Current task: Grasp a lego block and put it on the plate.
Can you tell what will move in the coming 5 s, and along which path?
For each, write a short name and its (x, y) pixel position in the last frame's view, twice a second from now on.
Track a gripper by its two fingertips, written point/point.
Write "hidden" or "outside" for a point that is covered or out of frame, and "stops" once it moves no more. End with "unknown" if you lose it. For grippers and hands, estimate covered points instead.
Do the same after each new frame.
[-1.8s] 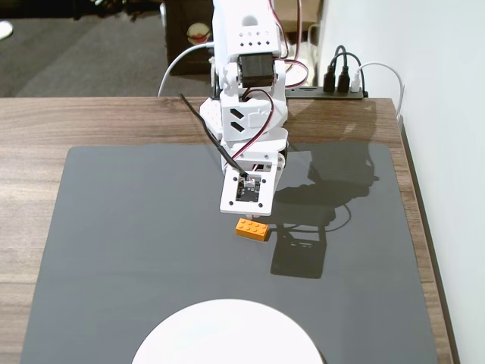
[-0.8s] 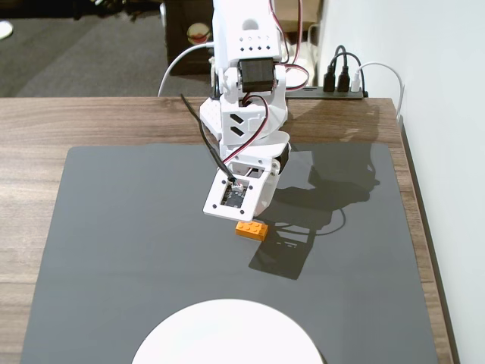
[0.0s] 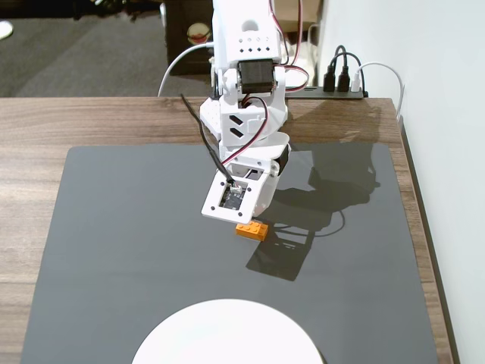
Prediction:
gripper: (250, 217)/(250, 218) (247, 226)/(247, 226) (245, 214)/(246, 214) (245, 204)/(245, 204) (236, 203)/(236, 203) (234, 203)/(235, 203) (237, 207)/(237, 207) (241, 208)/(241, 208) (238, 207)/(238, 207) (238, 207)/(237, 207) (239, 209)/(234, 217)

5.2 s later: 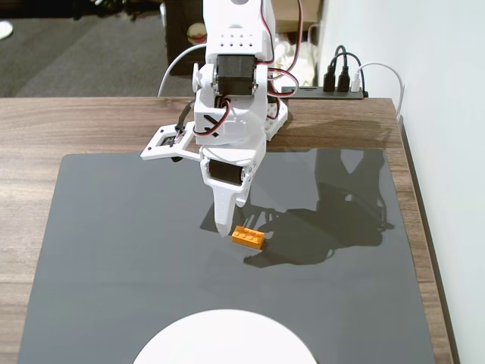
orange lego block: (248, 237) (248, 237) (248, 237) (248, 237) (248, 237) (248, 237) (248, 237) (249, 236) (244, 235) (236, 235) (228, 235)
gripper: (240, 210)/(227, 230) (243, 215)/(227, 245) (252, 216)/(234, 252) (249, 222)/(230, 257) (248, 226)/(230, 259) (247, 229)/(233, 252) (247, 231)/(237, 249) (247, 232)/(243, 239) (245, 235)/(244, 241) (233, 234)/(238, 239) (226, 233)/(235, 236)

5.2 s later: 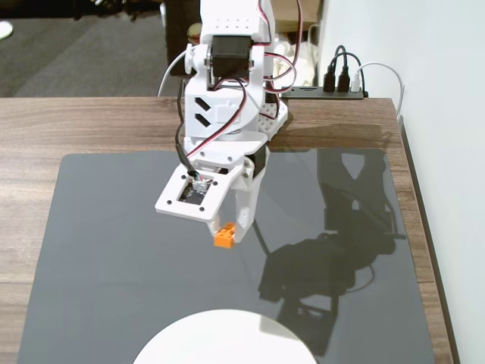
orange lego block: (225, 235) (218, 259) (217, 299) (226, 337) (252, 355) (267, 362) stops
gripper: (222, 238)/(232, 240) (206, 258)/(217, 259) (208, 304)/(220, 305) (219, 349)/(230, 350) (227, 354)/(259, 358) (226, 349)/(260, 354) (238, 307)/(245, 308) (253, 252)/(253, 252) (249, 228)/(249, 228) (248, 230)/(248, 231) (244, 229)/(245, 229)

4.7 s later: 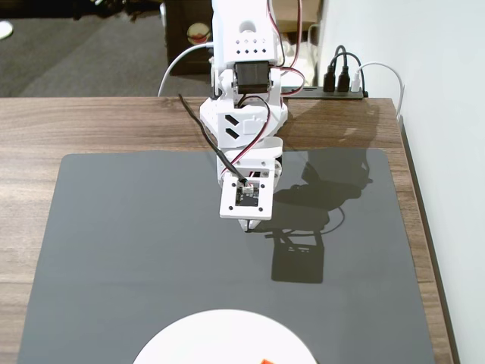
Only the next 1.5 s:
gripper: (248, 230)/(248, 230) (238, 224)/(239, 224) (220, 221)/(220, 222) (215, 221)/(216, 221)

